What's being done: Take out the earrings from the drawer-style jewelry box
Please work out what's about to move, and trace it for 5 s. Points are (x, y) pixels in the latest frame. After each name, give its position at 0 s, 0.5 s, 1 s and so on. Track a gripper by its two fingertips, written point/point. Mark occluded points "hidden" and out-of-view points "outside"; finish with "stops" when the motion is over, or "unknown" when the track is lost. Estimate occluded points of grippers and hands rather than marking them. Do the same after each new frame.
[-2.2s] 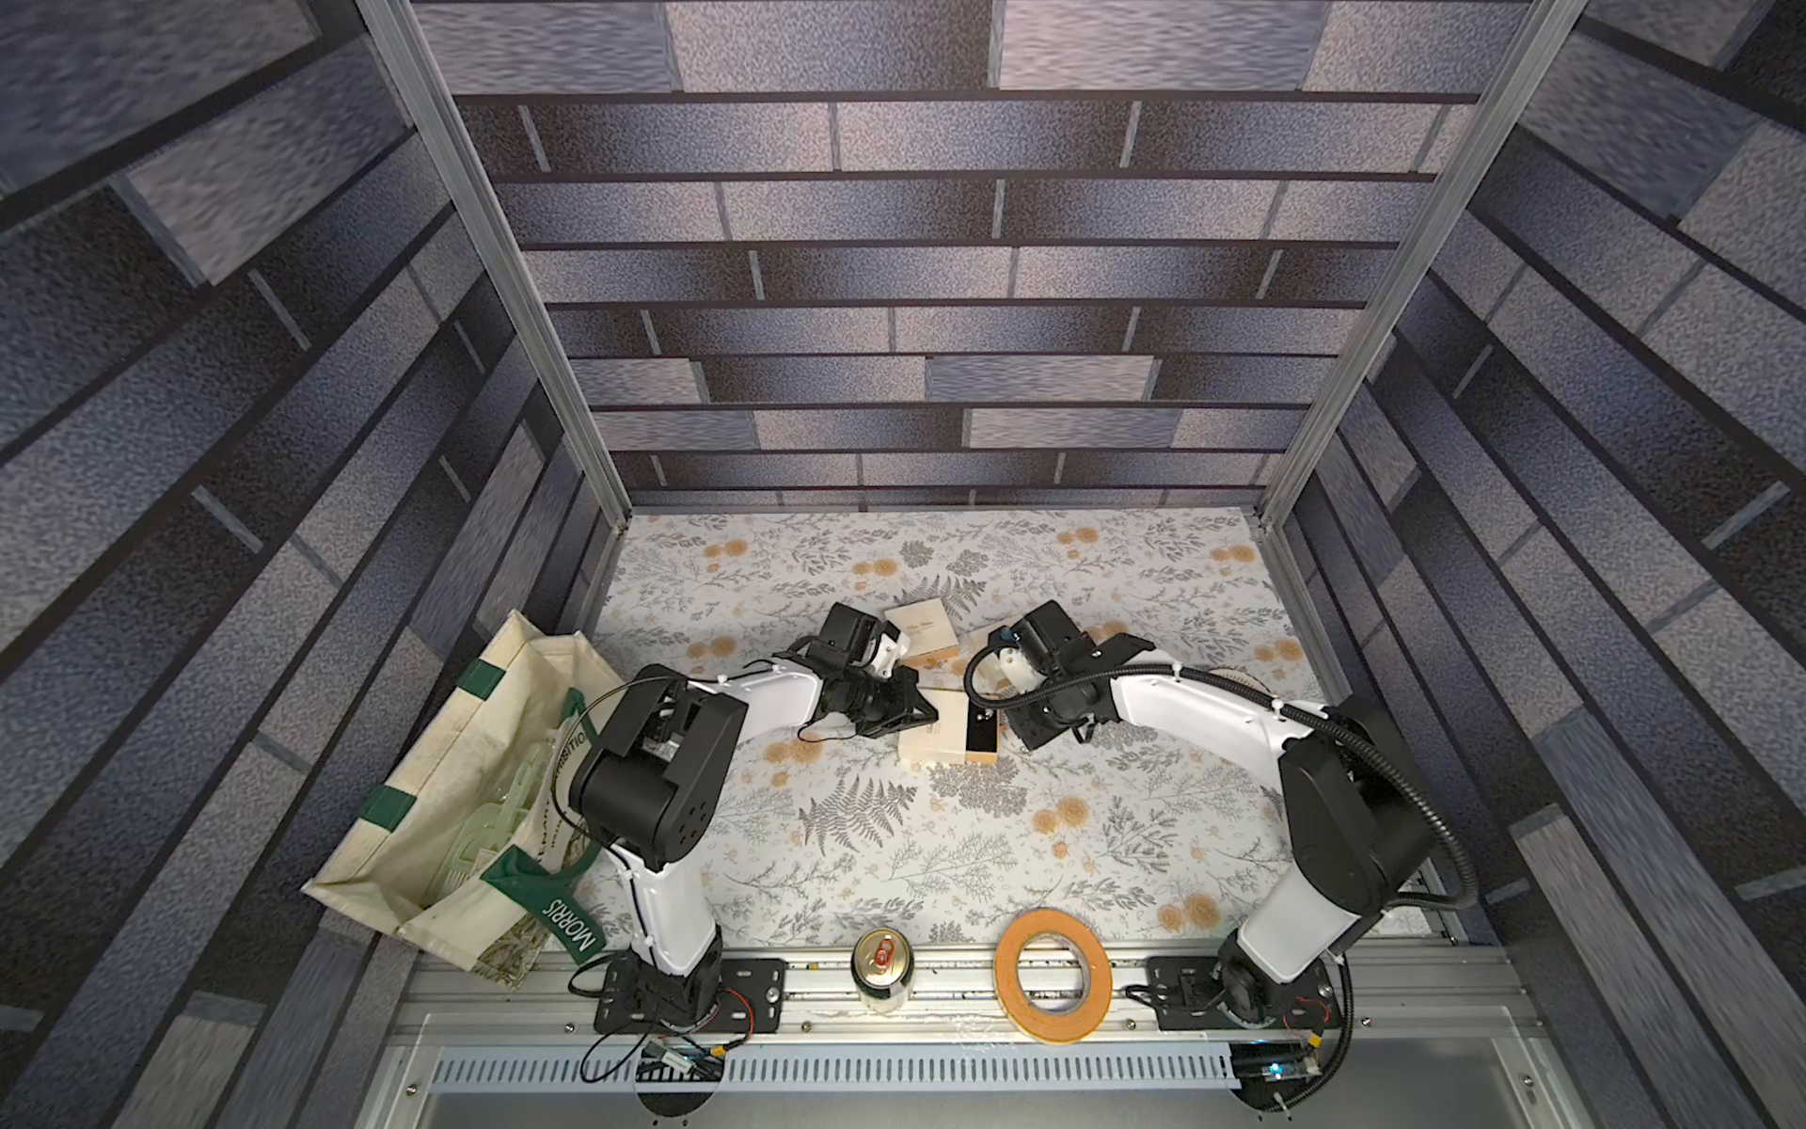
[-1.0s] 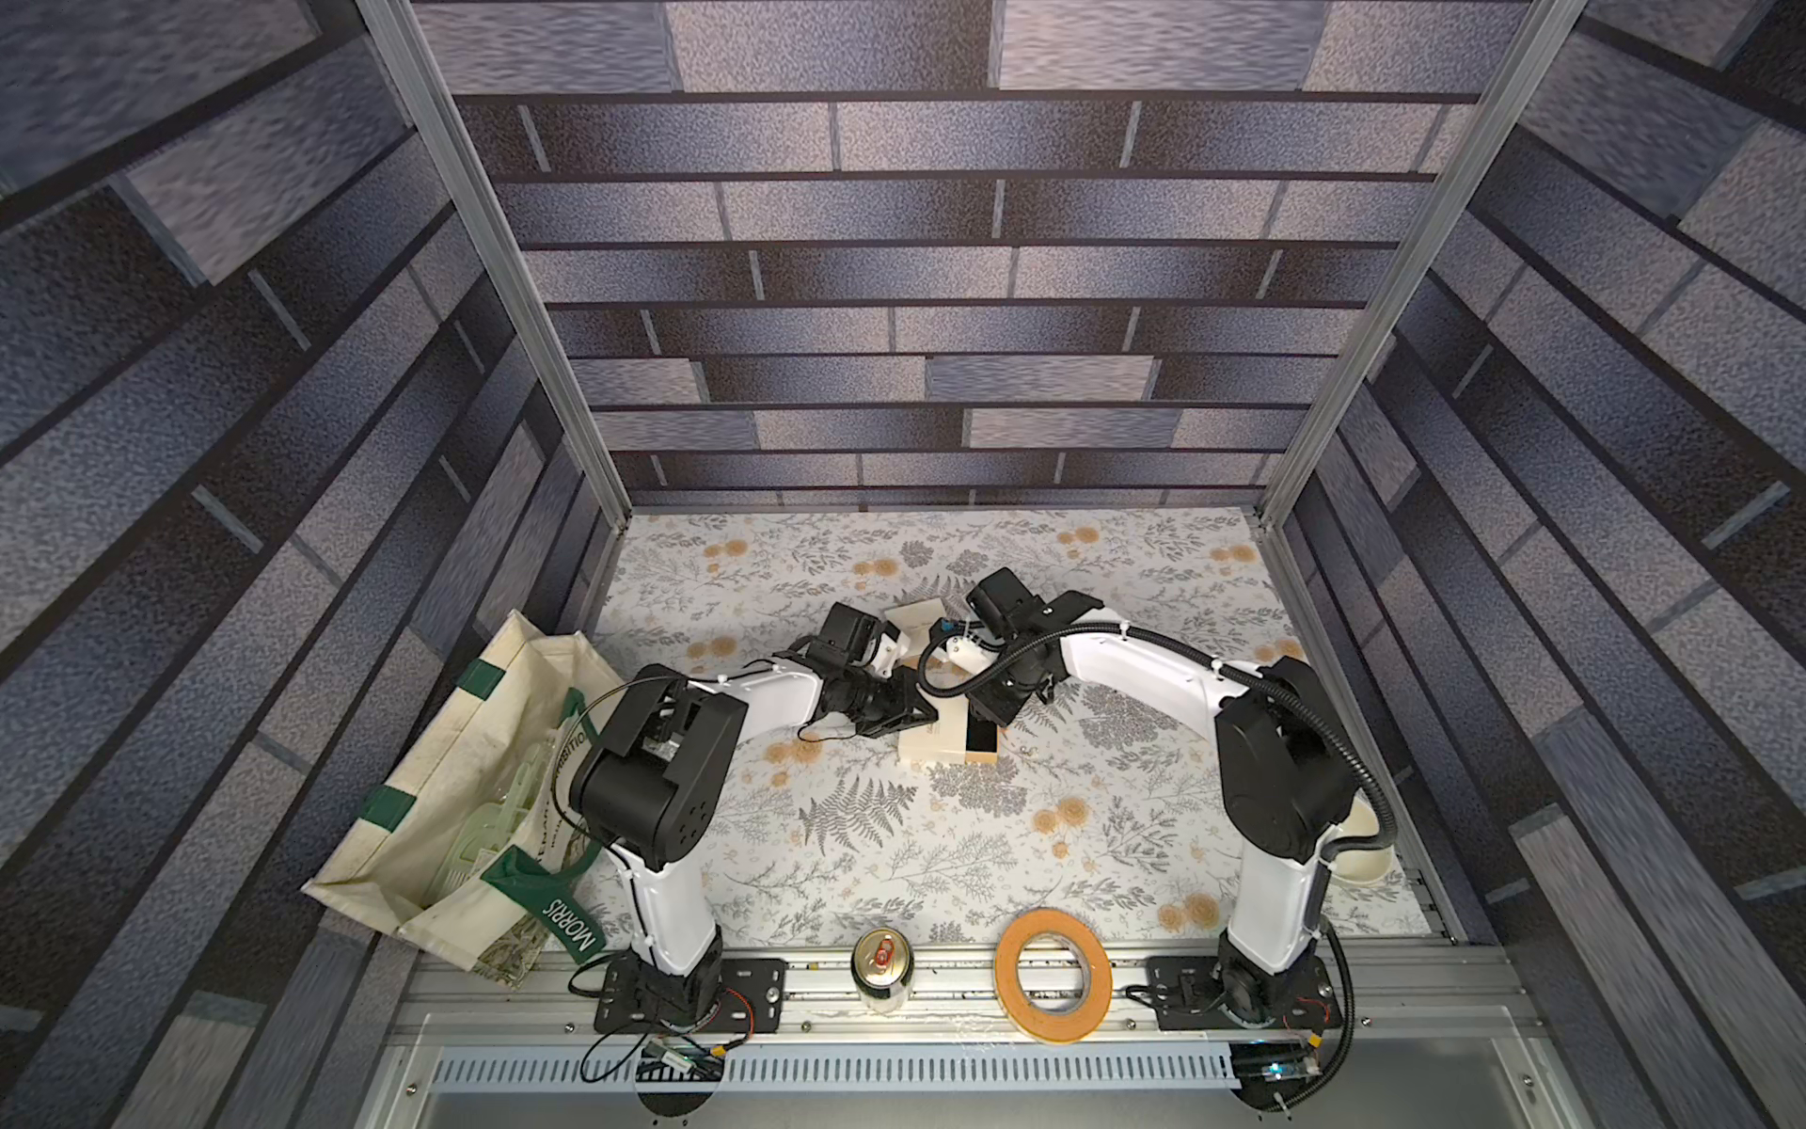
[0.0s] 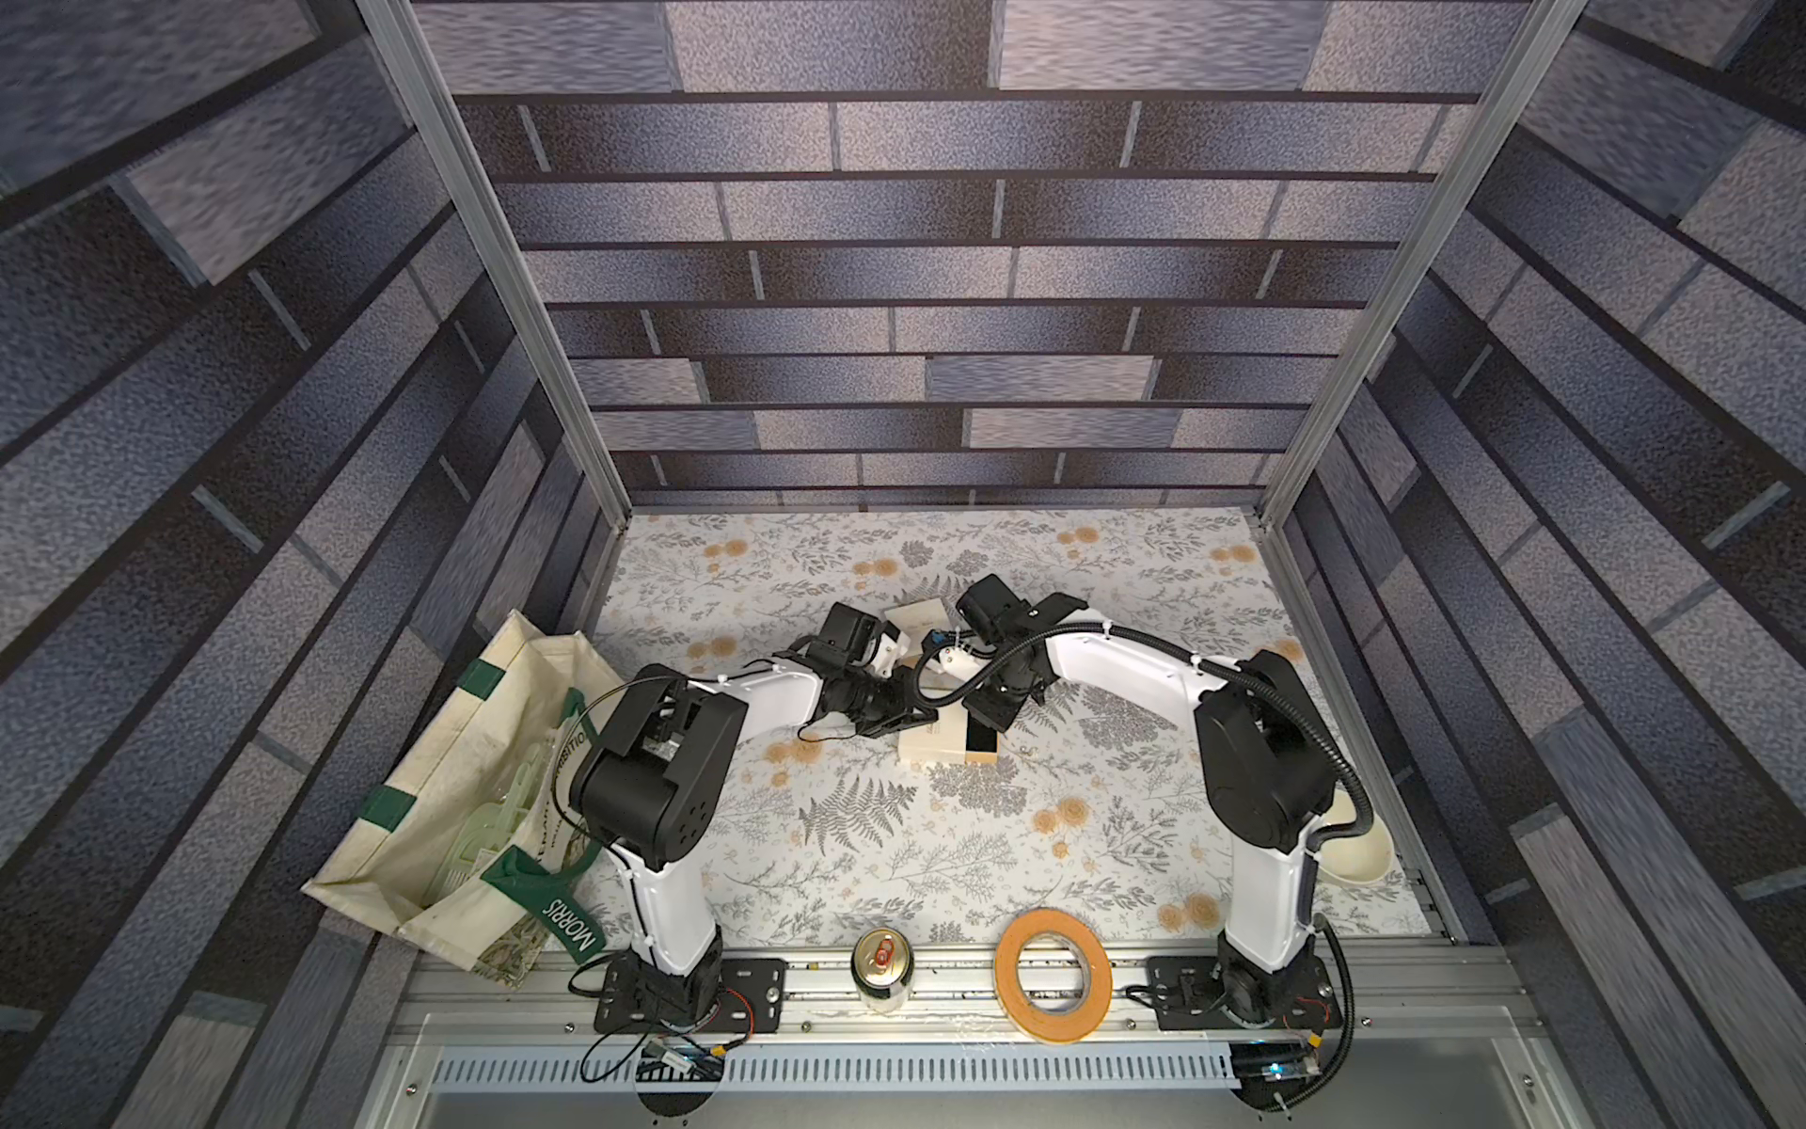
right gripper: (985, 723)/(976, 714) (985, 723)/(976, 714) (985, 723)/(976, 714) (985, 723)/(977, 714) (985, 723)/(978, 716) (985, 723)/(979, 717) (985, 723)/(979, 717) (985, 723)/(979, 717) (991, 721)/(985, 715) (1001, 723)/(995, 717) (1024, 739)/(1019, 734)

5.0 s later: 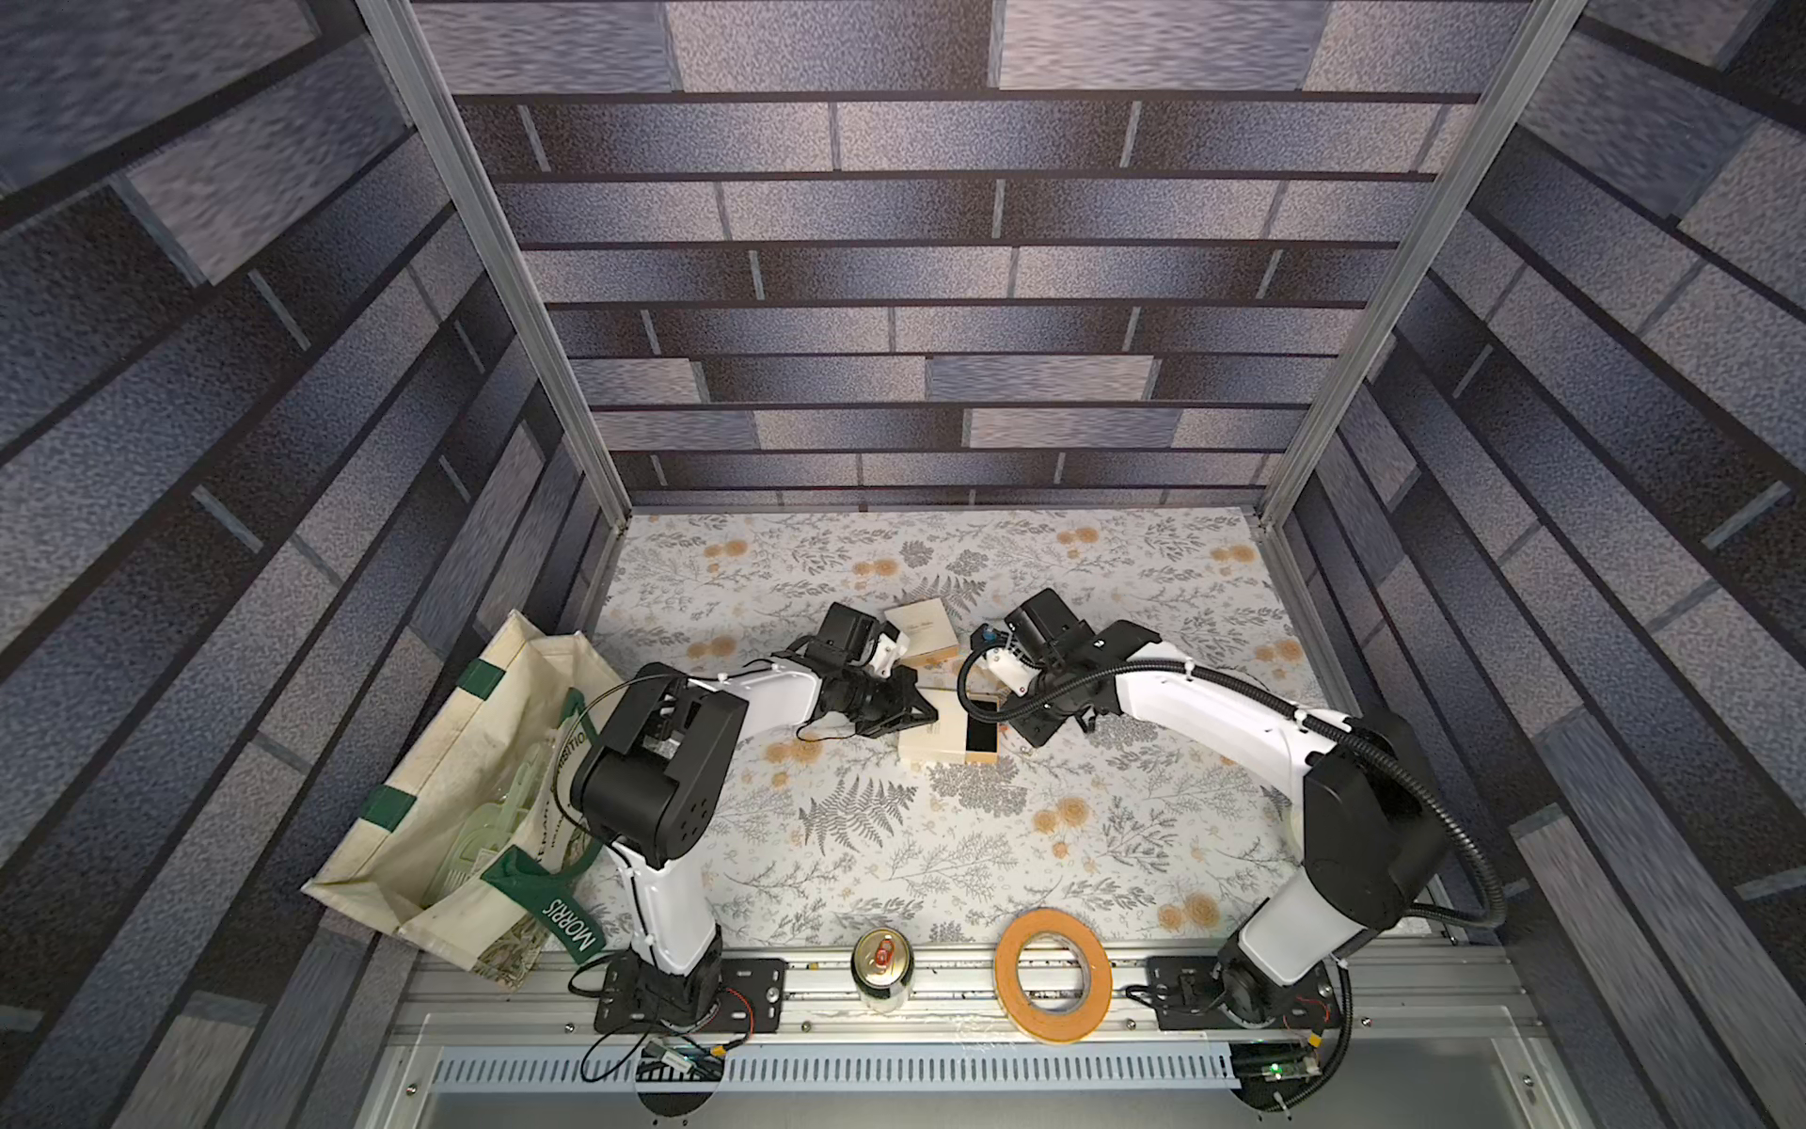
left gripper: (937, 717)/(934, 708) (937, 717)/(934, 708) (937, 717)/(934, 708) (937, 717)/(934, 708) (937, 717)/(934, 708) (937, 717)/(934, 708) (937, 717)/(934, 708) (937, 717)/(934, 708) (930, 719)/(928, 711) (916, 723)/(916, 715) (896, 726)/(896, 718)

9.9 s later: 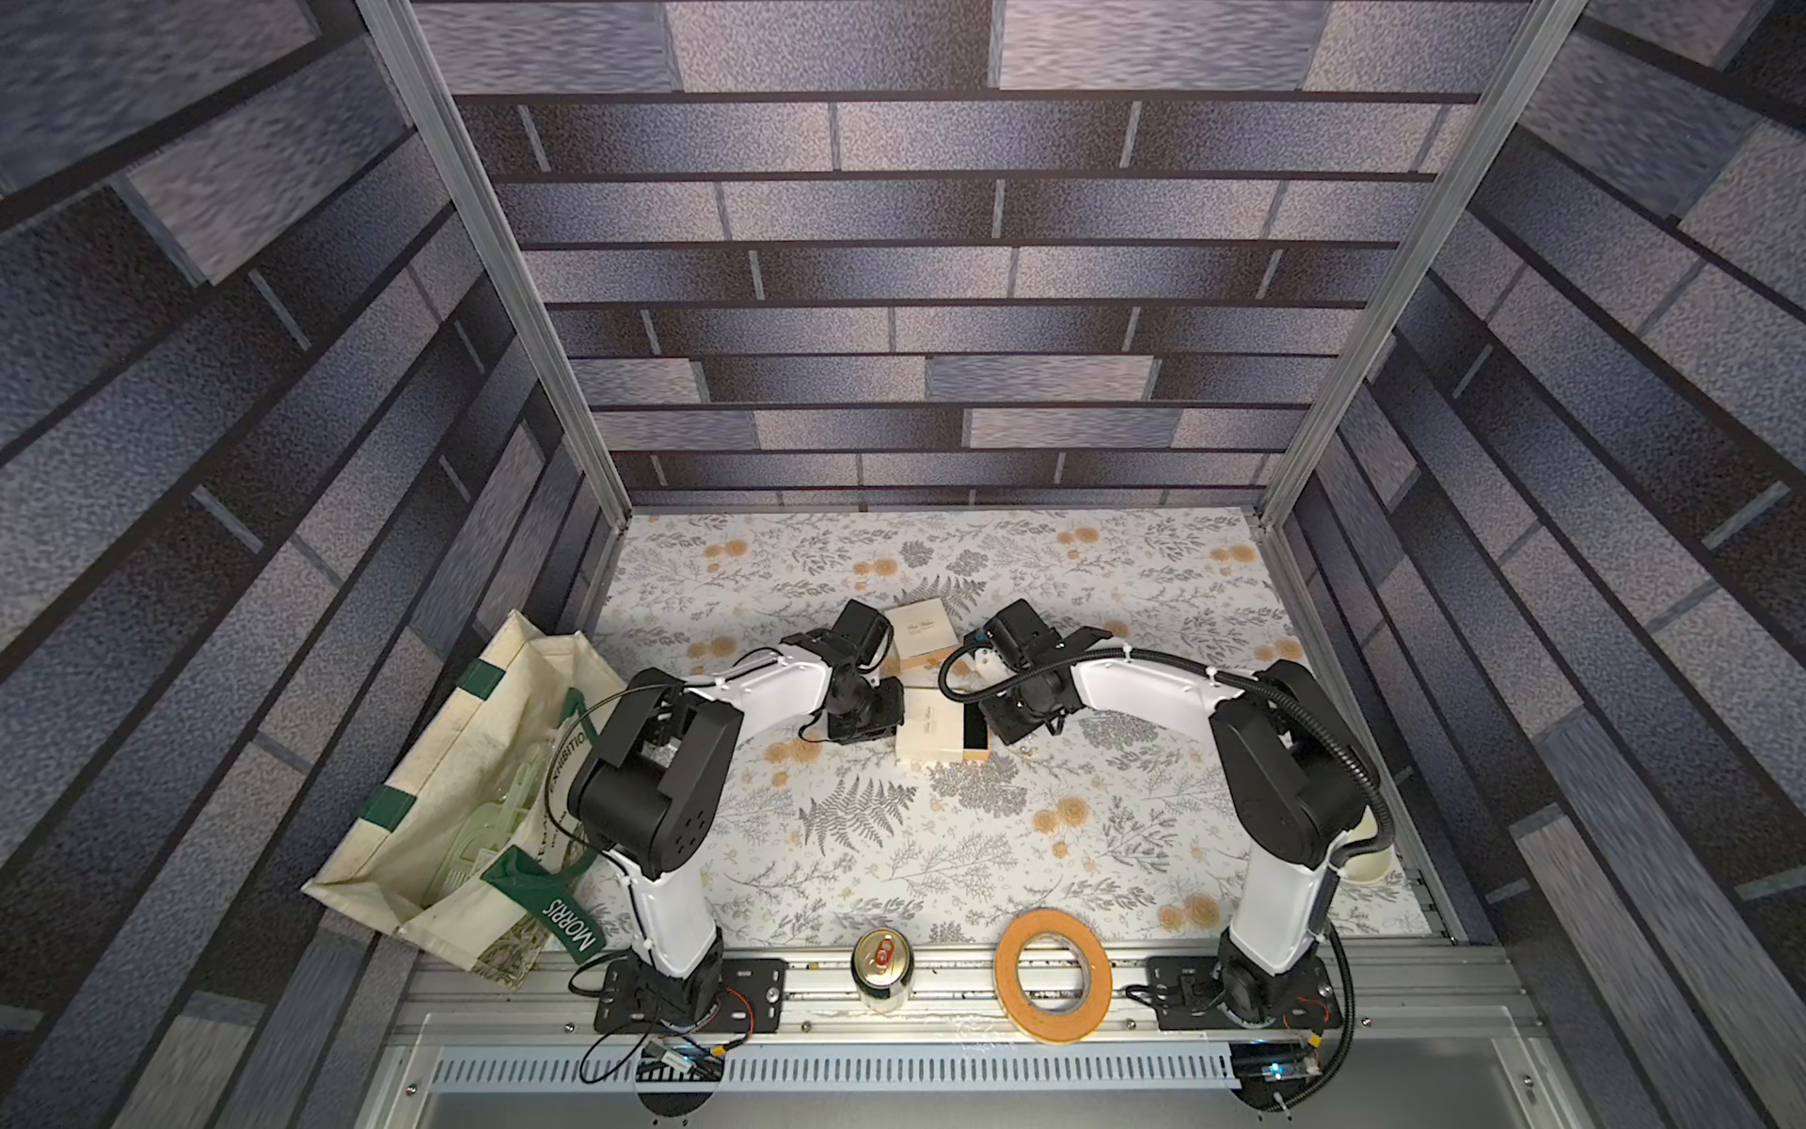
left gripper: (900, 728)/(900, 720) (900, 728)/(900, 720) (900, 728)/(900, 720) (900, 728)/(900, 720) (900, 728)/(900, 720) (900, 728)/(900, 720) (900, 728)/(900, 720) (900, 728)/(900, 720) (900, 728)/(900, 720) (897, 734)/(897, 725) (922, 685)/(922, 676)

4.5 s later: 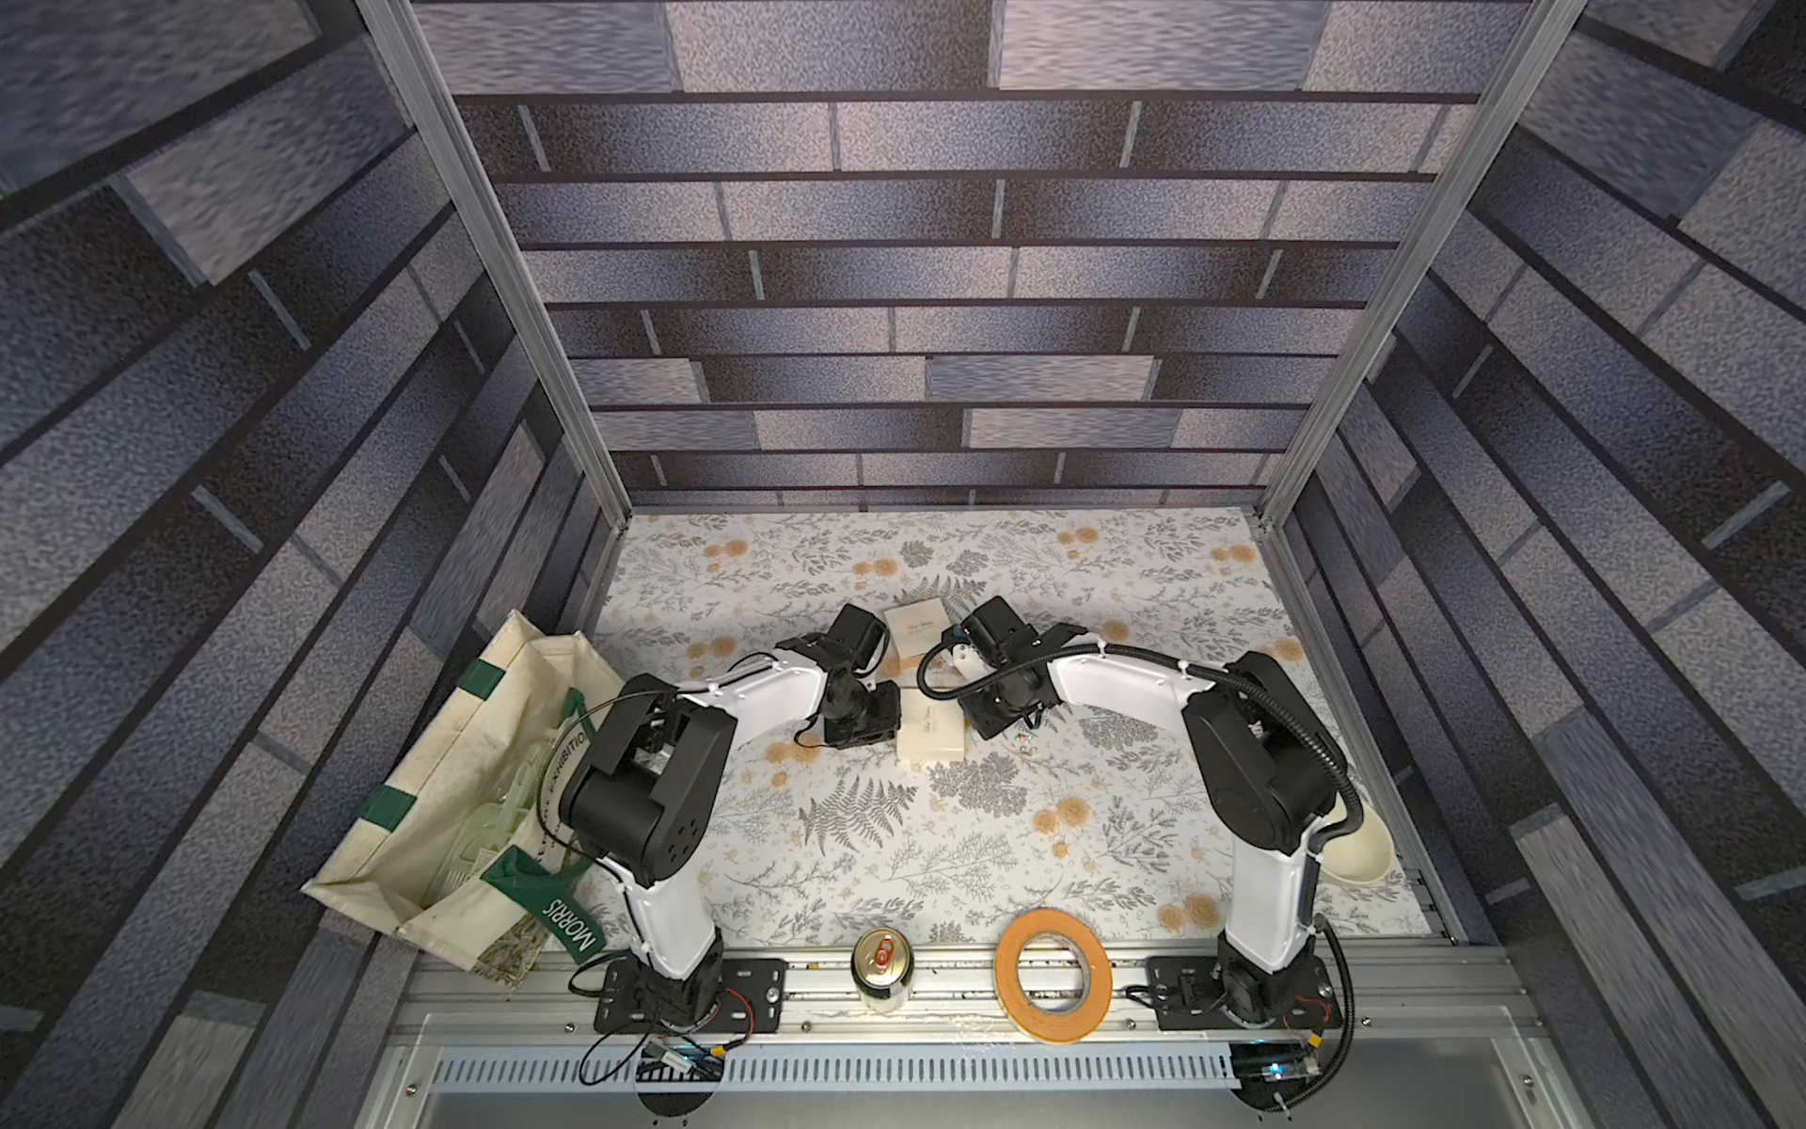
cream drawer-style jewelry box: (931, 725) (931, 725) (930, 729) (927, 747) (923, 765) (920, 779) stops
cream drawer-style jewelry box: (920, 632) (920, 632) (920, 632) (920, 632) (920, 632) (920, 632) (920, 632) (920, 632) (922, 634) (930, 651) (941, 678)
left gripper: (897, 734)/(897, 725) (922, 685)/(922, 676) (942, 657)/(942, 649) (939, 685)/(939, 676) (936, 712)/(936, 704) (929, 709)/(929, 701) (903, 595)/(903, 587) (901, 593)/(901, 585) (902, 602)/(902, 594) (909, 629)/(910, 621) (925, 658)/(927, 649)

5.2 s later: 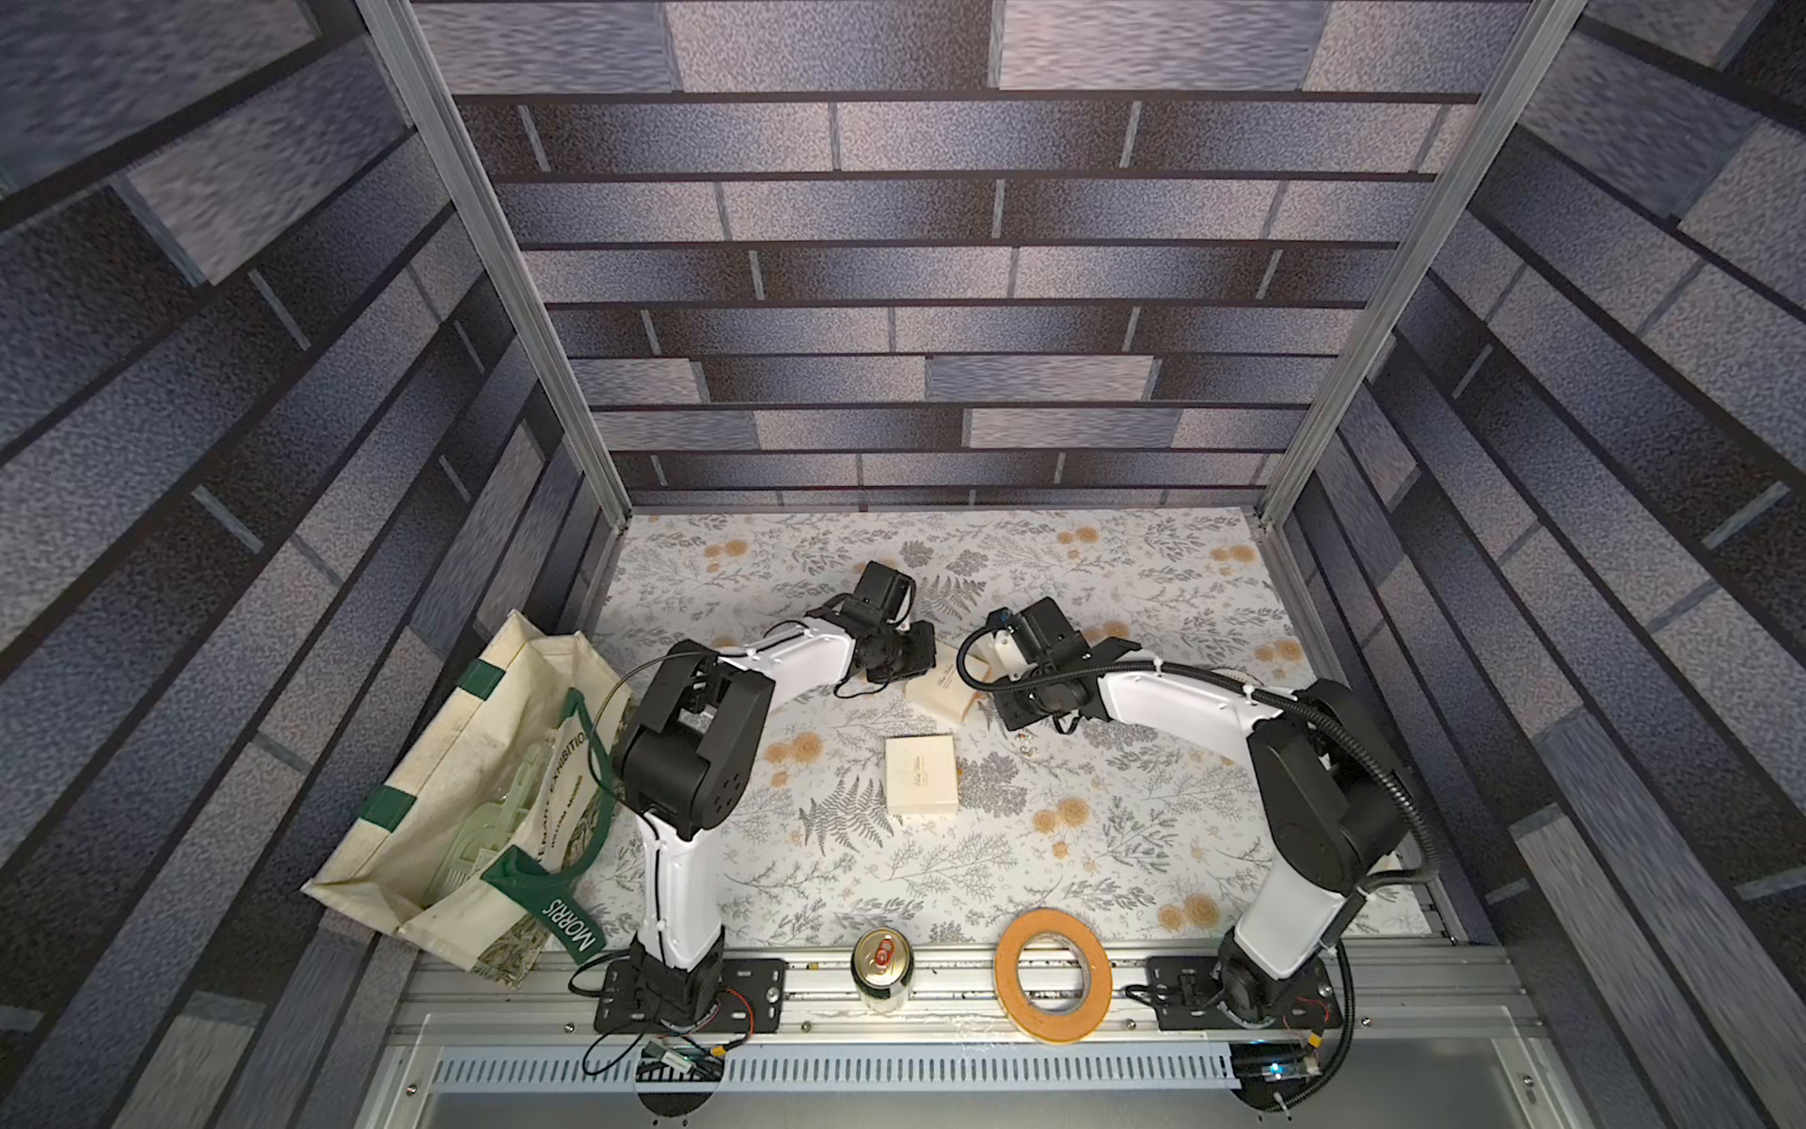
right gripper: (1005, 728)/(999, 720) (996, 717)/(993, 708) (988, 712)/(985, 703) (986, 701)/(983, 693) stops

